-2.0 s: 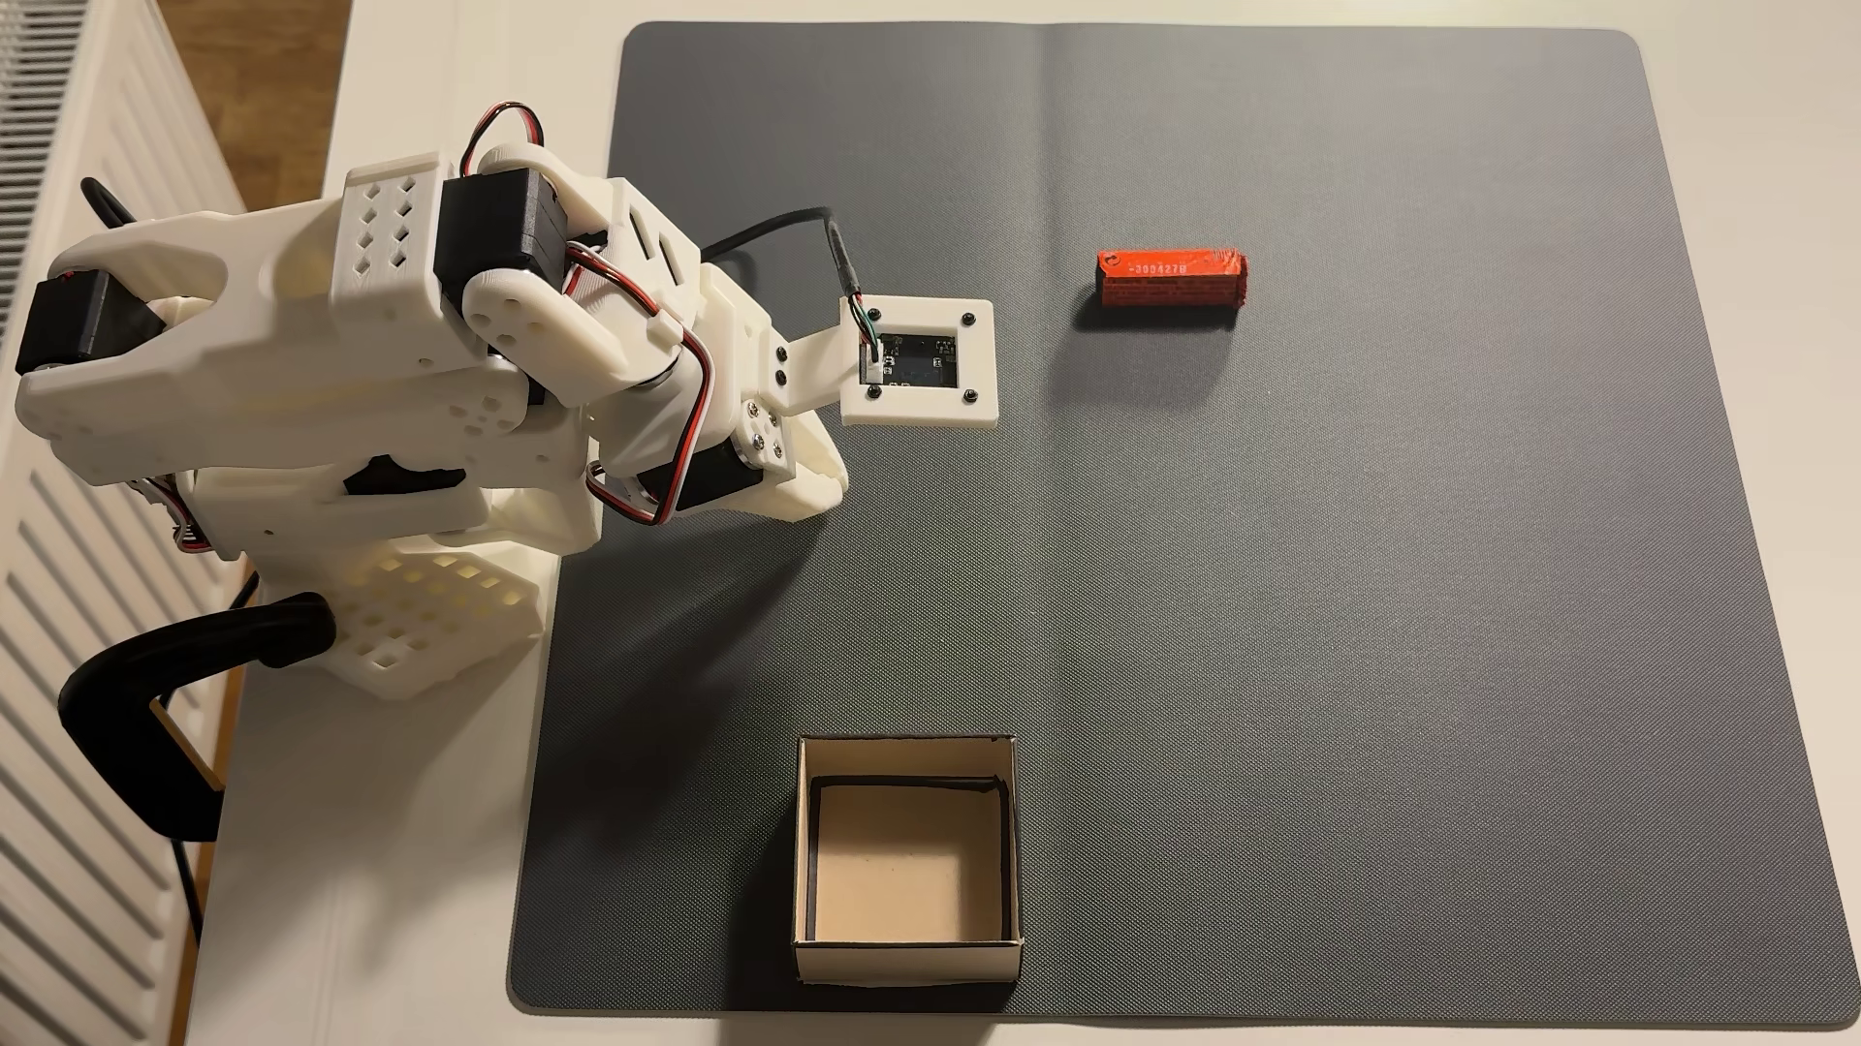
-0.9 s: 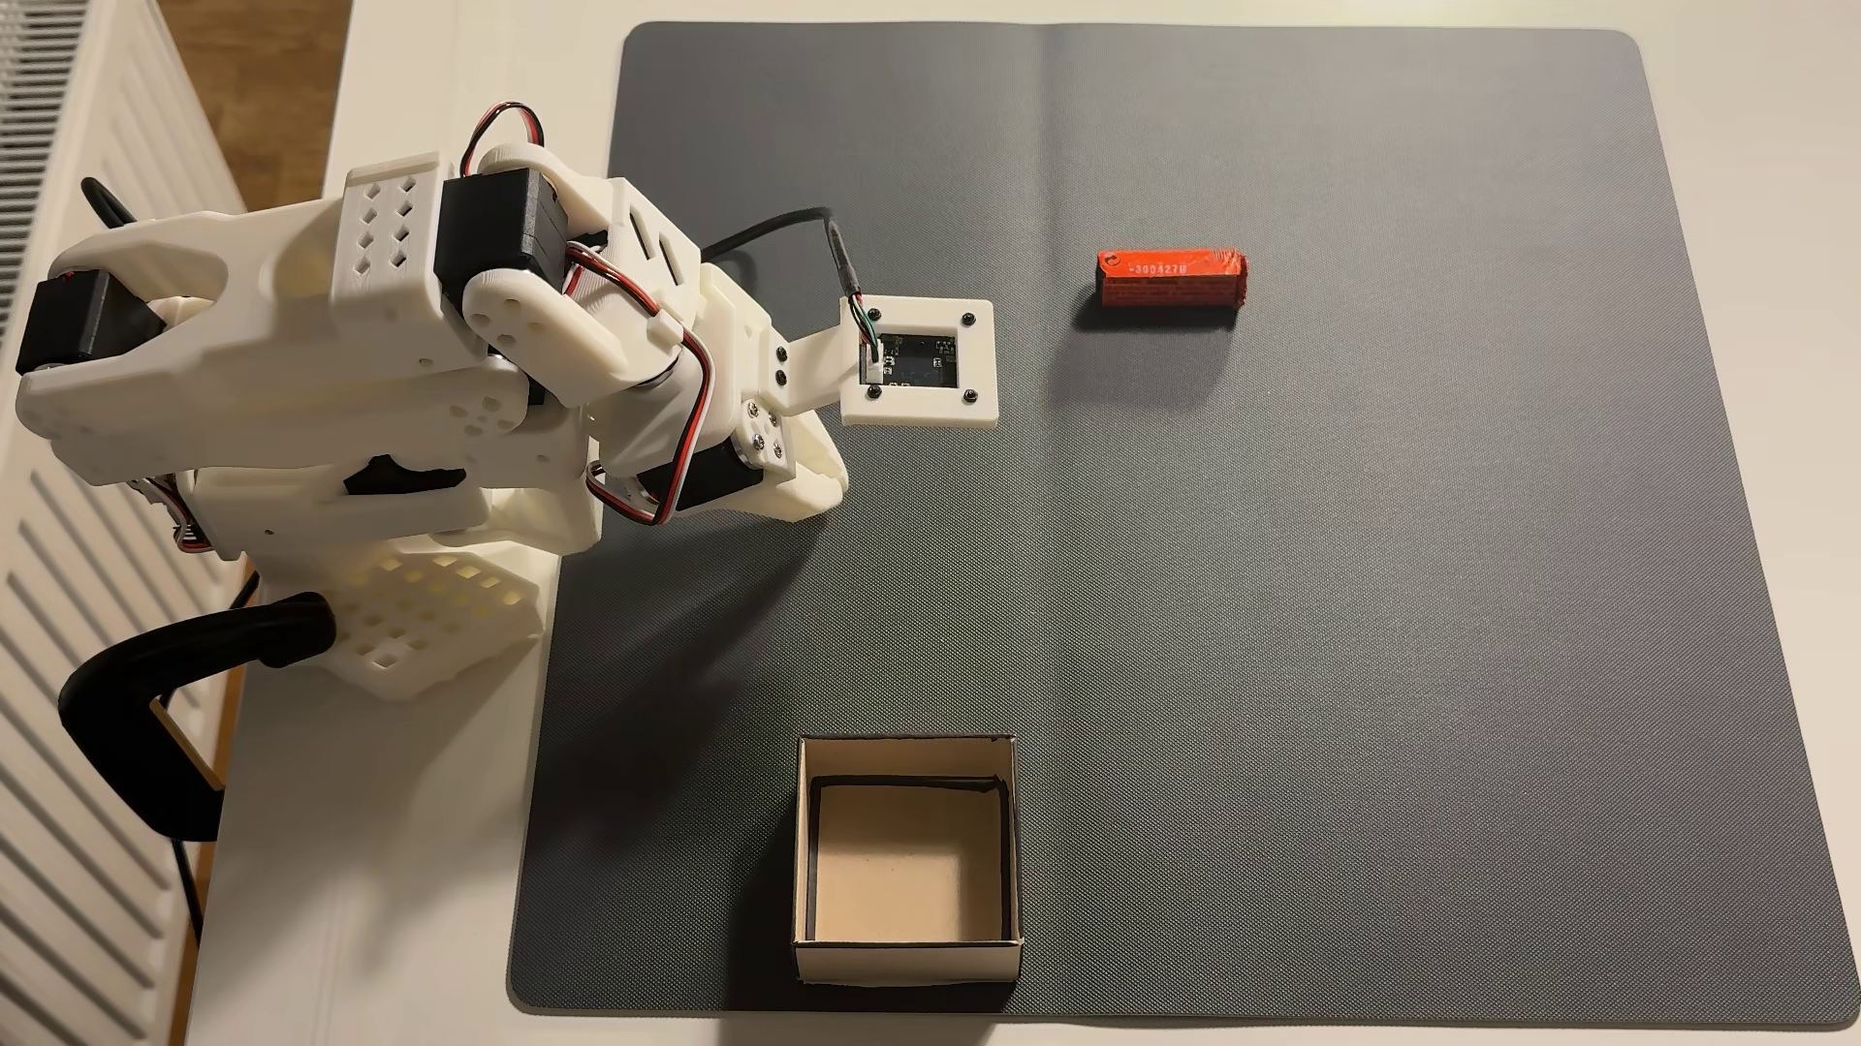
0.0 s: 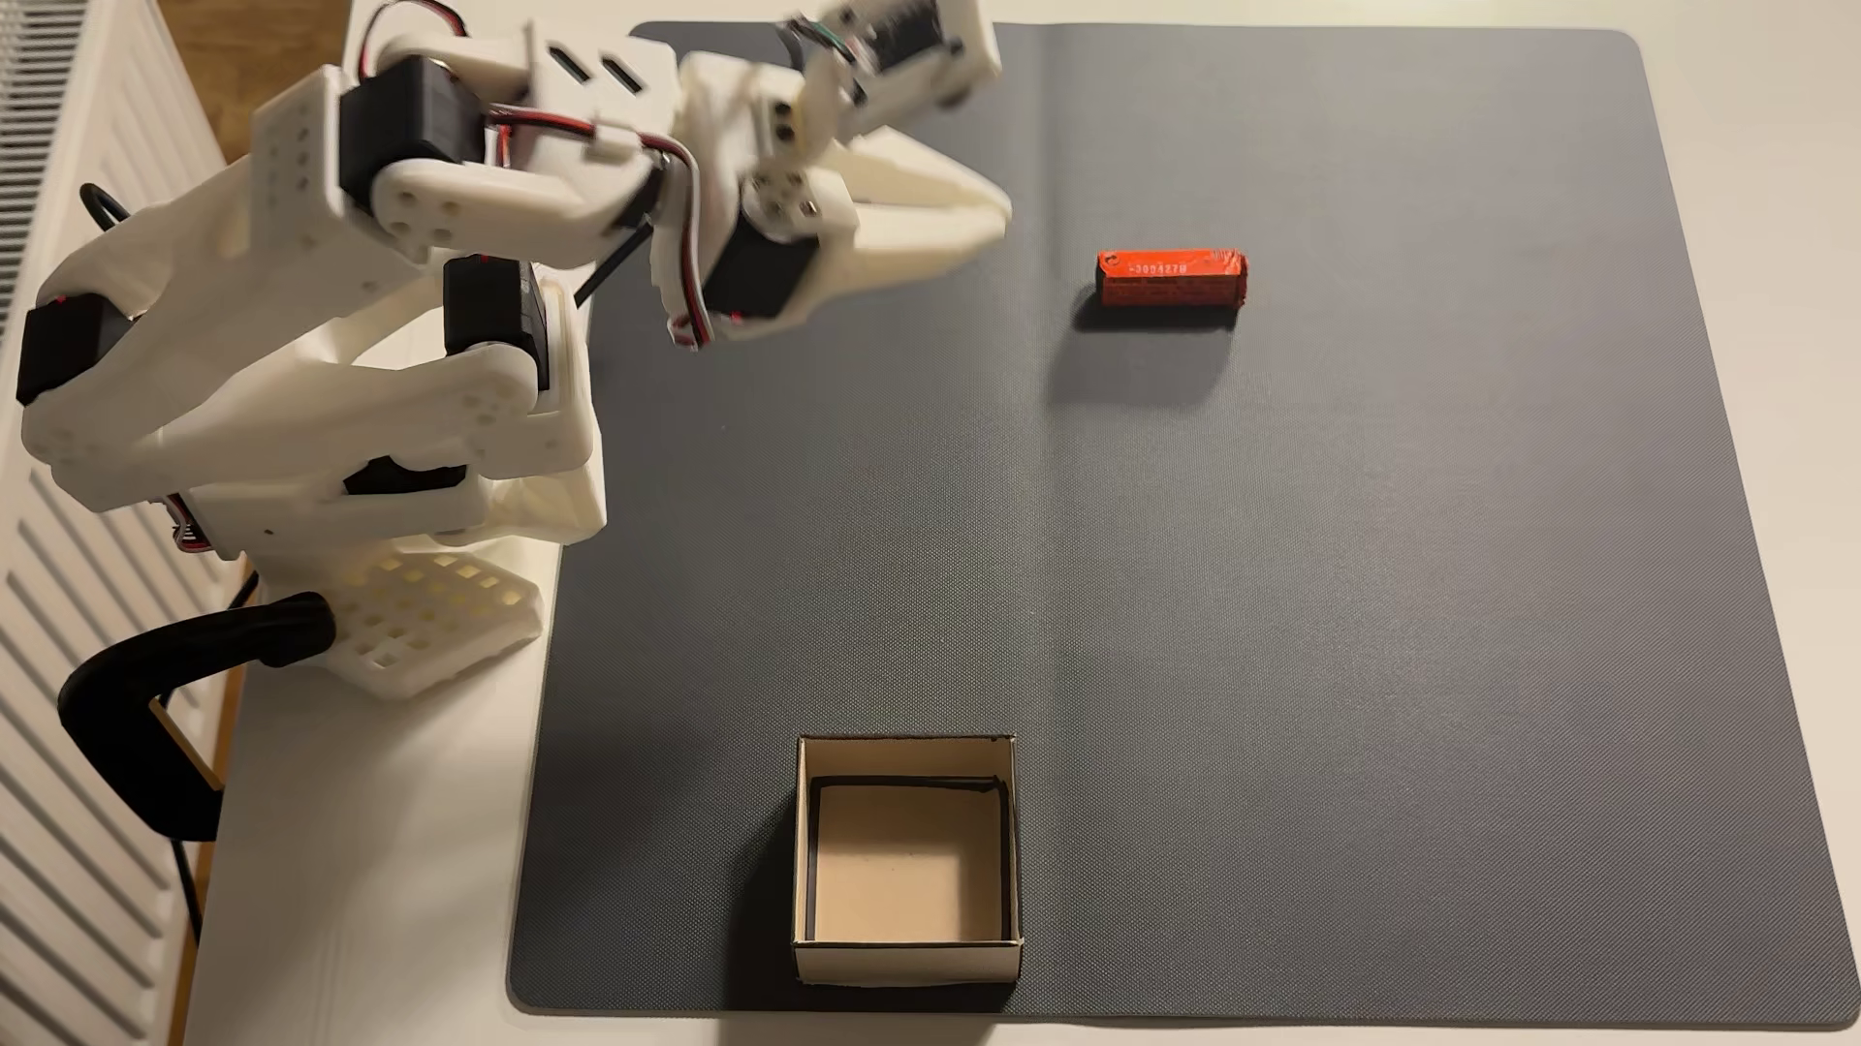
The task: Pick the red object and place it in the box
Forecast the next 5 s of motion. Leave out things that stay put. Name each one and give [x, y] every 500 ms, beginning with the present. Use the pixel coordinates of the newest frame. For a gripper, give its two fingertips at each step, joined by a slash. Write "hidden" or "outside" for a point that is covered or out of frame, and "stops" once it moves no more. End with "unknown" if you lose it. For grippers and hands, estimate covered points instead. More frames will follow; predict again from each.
gripper: [1046, 234]/[1046, 234] [1035, 203]/[1035, 203] [1091, 168]/[1091, 168] [1218, 215]/[1154, 255] [1249, 203]/[1170, 251] [1234, 232]/[1155, 275] [1220, 256]/[1141, 298] [1222, 268]/[1143, 308] [1236, 276]/[1157, 315] [1241, 282]/[1183, 310] [1239, 279]/[1206, 296]

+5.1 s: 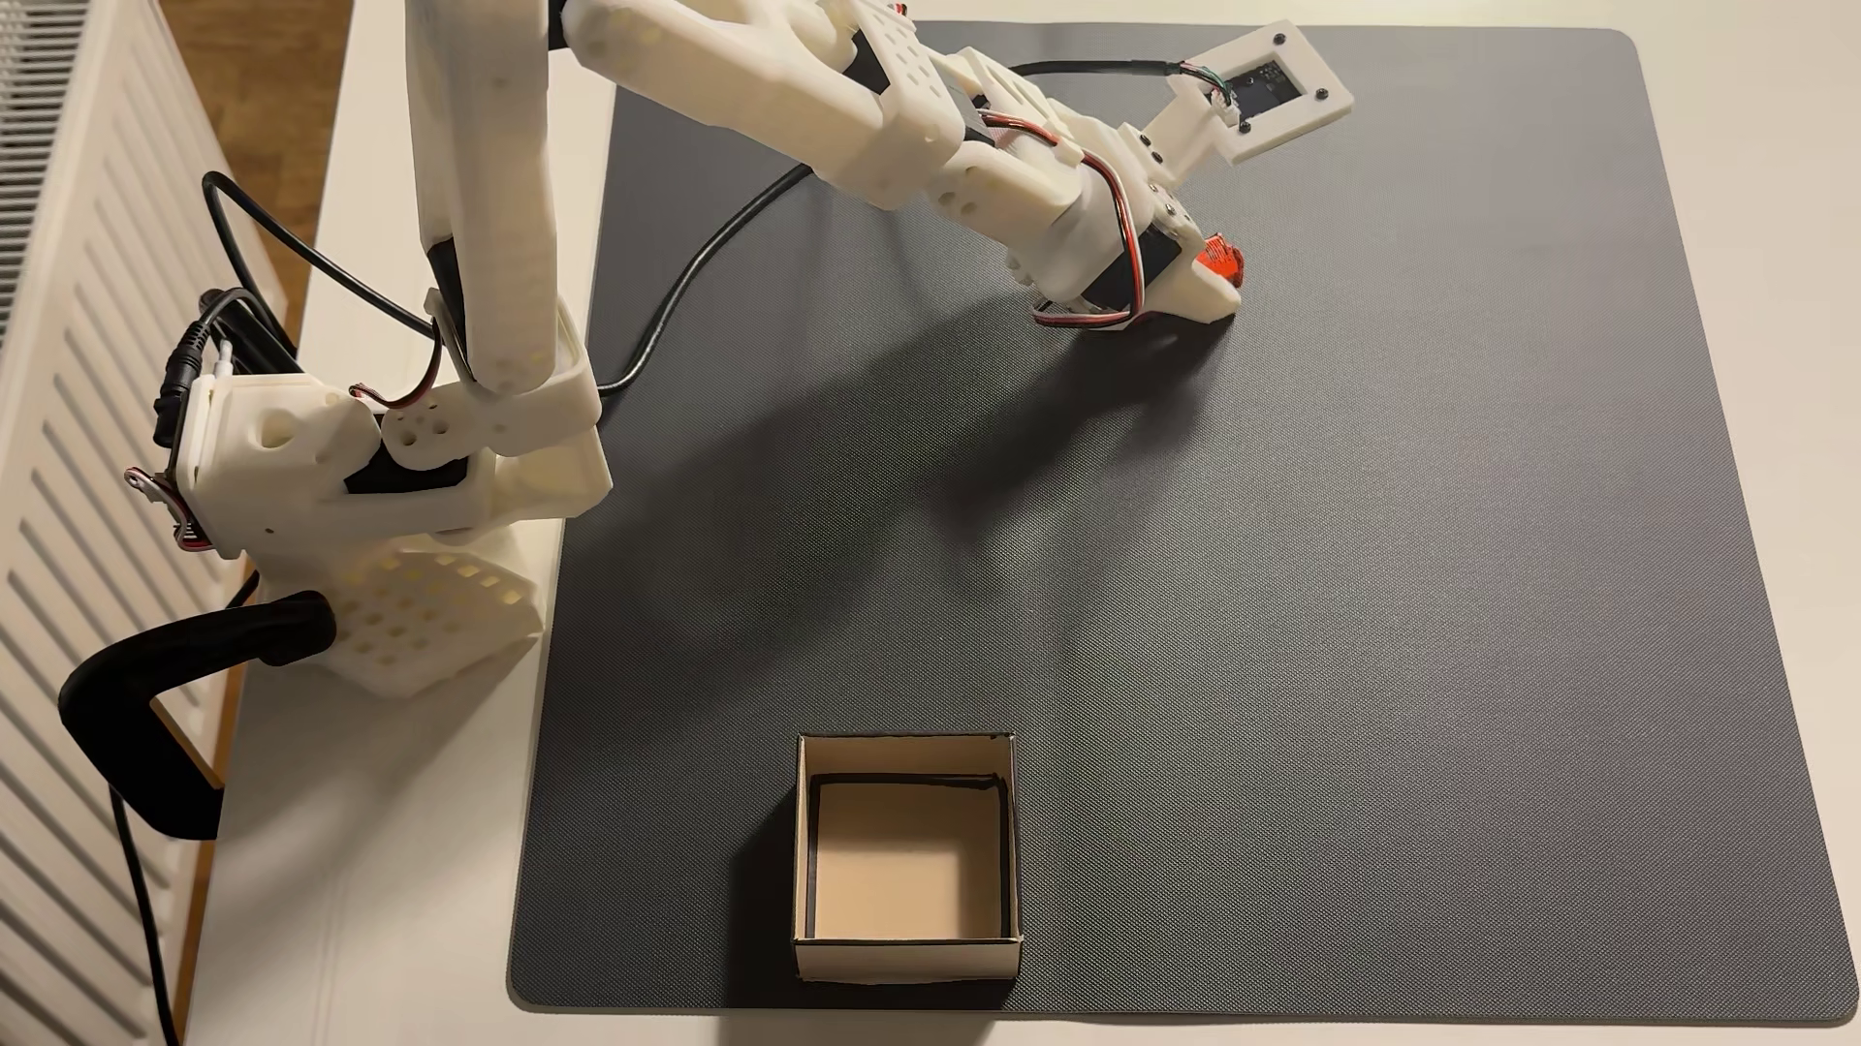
red licorice candy pack: [1175, 282] [1176, 253] [1207, 375] [1195, 410] [1193, 410] [1214, 415] [1232, 415] [1220, 414] [1204, 384] [1234, 315] [1111, 427]
gripper: [1237, 276]/[1207, 292] [1254, 206]/[1225, 226] [1315, 228]/[1274, 270] [1179, 328]/[1126, 374] [1227, 341]/[1156, 392] [1243, 406]/[1170, 450] [1259, 375]/[1190, 422] [1257, 388]/[1189, 434] [1258, 392]/[1230, 411] [1307, 288]/[1278, 312] [1160, 466]/[1132, 491]

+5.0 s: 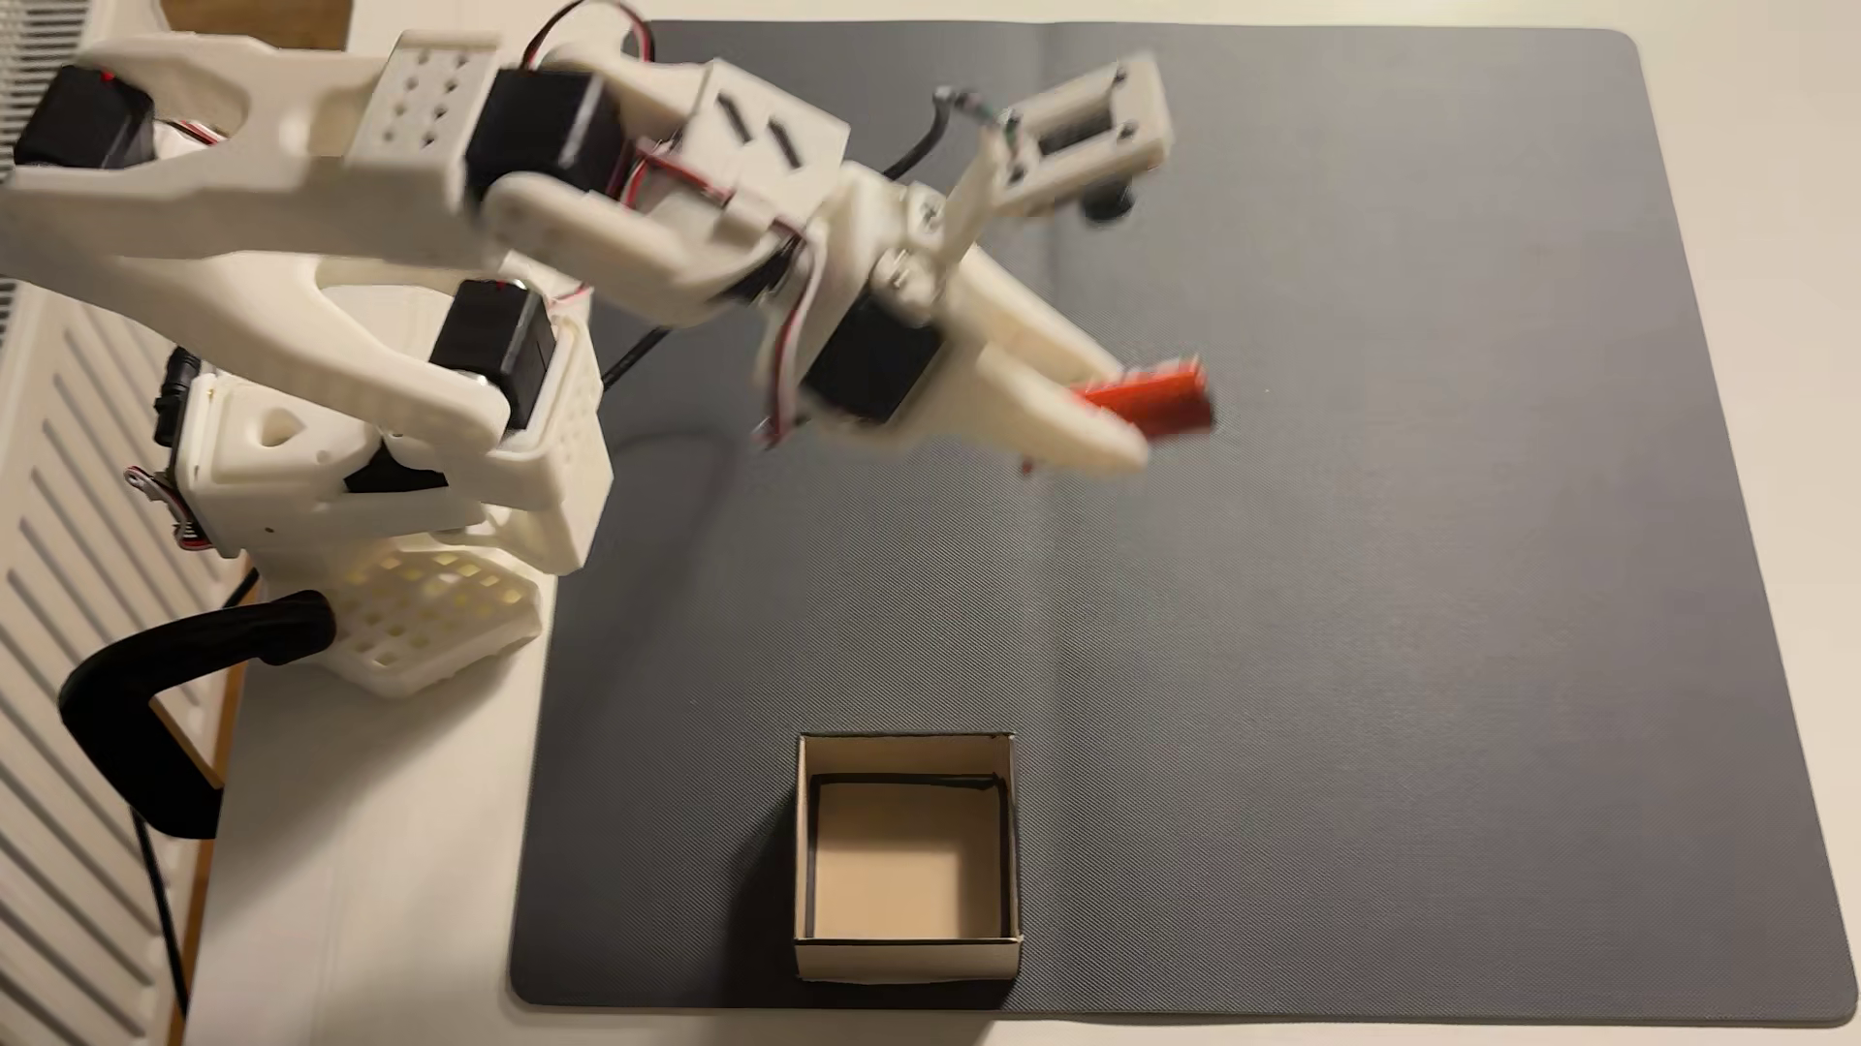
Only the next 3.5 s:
red licorice candy pack: [1120, 413] [984, 628] [940, 711] [929, 755] [921, 797] [912, 840] stops
gripper: [1178, 438]/[1150, 464] [1025, 655]/[1002, 674] [992, 731]/[968, 745] [995, 733]/[952, 756] [1118, 355]/[1118, 355] [1079, 440]/[1079, 441] [937, 522]/[937, 522] [881, 535]/[881, 535]

